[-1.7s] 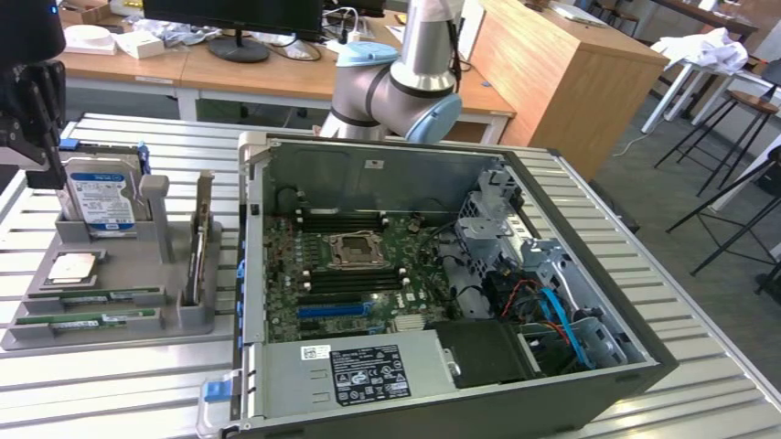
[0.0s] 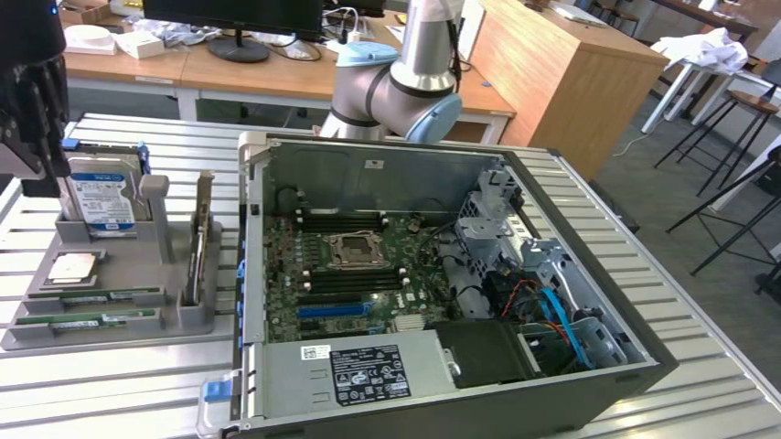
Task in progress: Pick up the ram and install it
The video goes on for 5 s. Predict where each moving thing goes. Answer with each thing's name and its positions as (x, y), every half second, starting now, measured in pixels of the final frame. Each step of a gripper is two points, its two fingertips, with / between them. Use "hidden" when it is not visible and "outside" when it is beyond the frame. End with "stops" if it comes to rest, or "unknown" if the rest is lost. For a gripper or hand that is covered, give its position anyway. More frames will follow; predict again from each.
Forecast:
black robot gripper: (41, 195)/(49, 184) (44, 201)/(51, 190) (46, 207)/(54, 196) (49, 213)/(56, 202) (52, 220)/(59, 208) (54, 226)/(62, 214) (57, 232)/(64, 220) (59, 236)/(66, 224) (60, 240)/(68, 227) (63, 244)/(70, 232) (66, 251)/(73, 238)

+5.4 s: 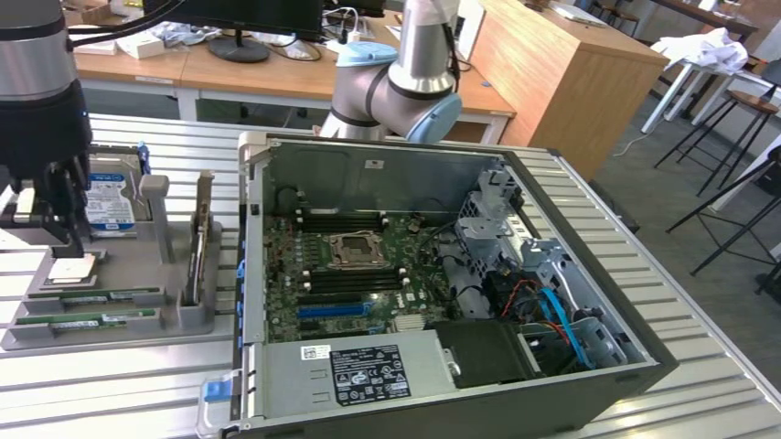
black robot gripper: (68, 256)/(74, 244) (71, 263)/(77, 251) (73, 268)/(79, 256) (75, 271)/(81, 259) (75, 275)/(81, 263) (77, 279)/(83, 266) (78, 282)/(84, 270) (79, 283)/(85, 271) (79, 285)/(85, 273) (77, 288)/(83, 276) (75, 291)/(81, 279)

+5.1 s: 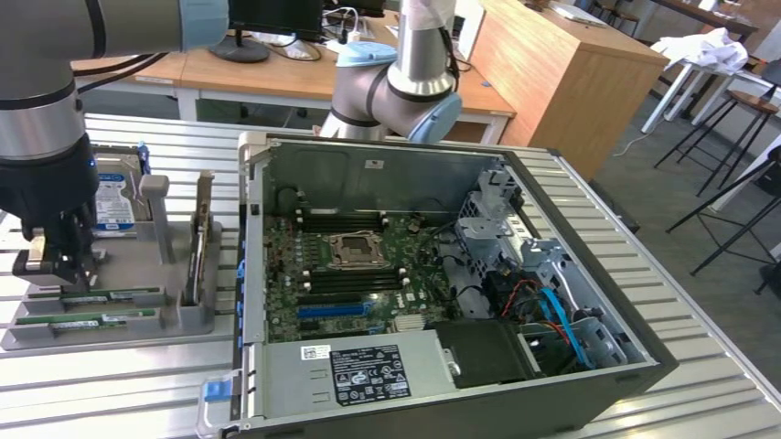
black robot gripper: (74, 291)/(81, 279) (75, 294)/(81, 282) (77, 297)/(83, 284) (79, 300)/(85, 288) (81, 305)/(87, 293) (83, 309)/(89, 296) (85, 312)/(91, 300) (86, 316)/(92, 304) (88, 320)/(94, 307) stops

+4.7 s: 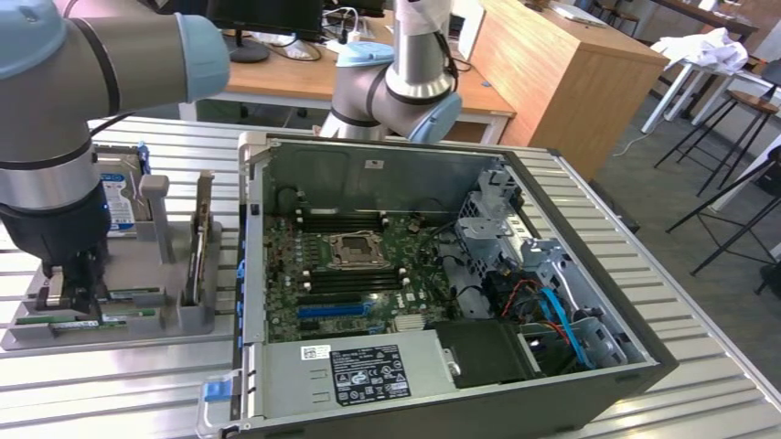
black robot gripper: (88, 320)/(94, 307) (94, 320)/(100, 307) (99, 320)/(104, 307) (100, 320)/(105, 308) (100, 321)/(105, 309) (102, 324)/(107, 311) stops

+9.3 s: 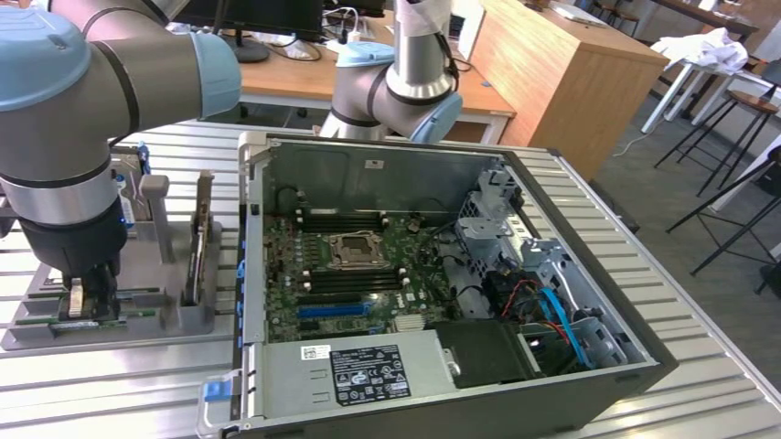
green RAM stick: (87, 321) (87, 321) (87, 321) (87, 321) (87, 321) (85, 317) (83, 312) (81, 307) (77, 300) (72, 290) (67, 279)
black robot gripper: (105, 321)/(106, 317) (105, 321)/(106, 317) (105, 321)/(106, 317) (105, 321)/(106, 317) (105, 321)/(106, 317) (103, 316)/(105, 313) (102, 311)/(103, 307) (100, 306)/(101, 302) (97, 298)/(98, 294) (93, 288)/(94, 284) (89, 278)/(90, 274)

